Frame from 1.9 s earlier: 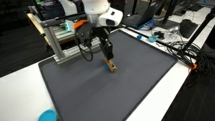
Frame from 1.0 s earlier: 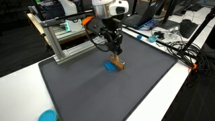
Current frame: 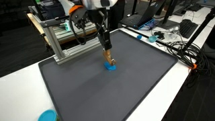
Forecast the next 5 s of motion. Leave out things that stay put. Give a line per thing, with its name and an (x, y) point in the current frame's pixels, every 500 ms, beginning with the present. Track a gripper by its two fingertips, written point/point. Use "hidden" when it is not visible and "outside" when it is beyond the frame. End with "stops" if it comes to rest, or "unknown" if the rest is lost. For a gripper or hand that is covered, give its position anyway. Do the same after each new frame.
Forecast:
wooden roller: (109, 57) (109, 60) (110, 62) (111, 62) (112, 62) (114, 61) (118, 57) (118, 48) (113, 56) (111, 60) (109, 63)
gripper: (106, 45)/(103, 40) (106, 48)/(104, 44) (108, 52)/(105, 48) (109, 52)/(106, 48) (111, 52)/(107, 48) (113, 52)/(109, 48) (116, 44)/(111, 41) (113, 35)/(110, 32) (107, 42)/(105, 39) (106, 47)/(104, 43) (103, 51)/(103, 47)

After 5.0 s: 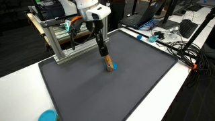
wooden roller: (109, 63) (102, 64) (100, 64) (107, 47) (114, 30) (119, 31) (119, 39) (115, 36) (109, 29) (103, 22) (99, 25)
gripper: (103, 51)/(103, 47) (97, 53)/(97, 48) (96, 52)/(96, 47) (110, 33)/(109, 30) (112, 10)/(113, 7) (113, 13)/(115, 10) (114, 26)/(118, 23) (109, 23)/(113, 20) (103, 10)/(109, 8) (97, 4)/(104, 3) (94, 10)/(100, 8)

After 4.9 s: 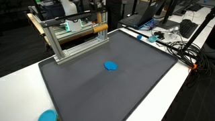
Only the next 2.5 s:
wooden roller: (100, 25) (95, 26) (93, 25) stops
gripper: (95, 9)/(101, 8) (91, 12)/(97, 11) (89, 11)/(96, 9) (89, 9)/(97, 7) (86, 8)/(98, 6) (86, 5)/(99, 3)

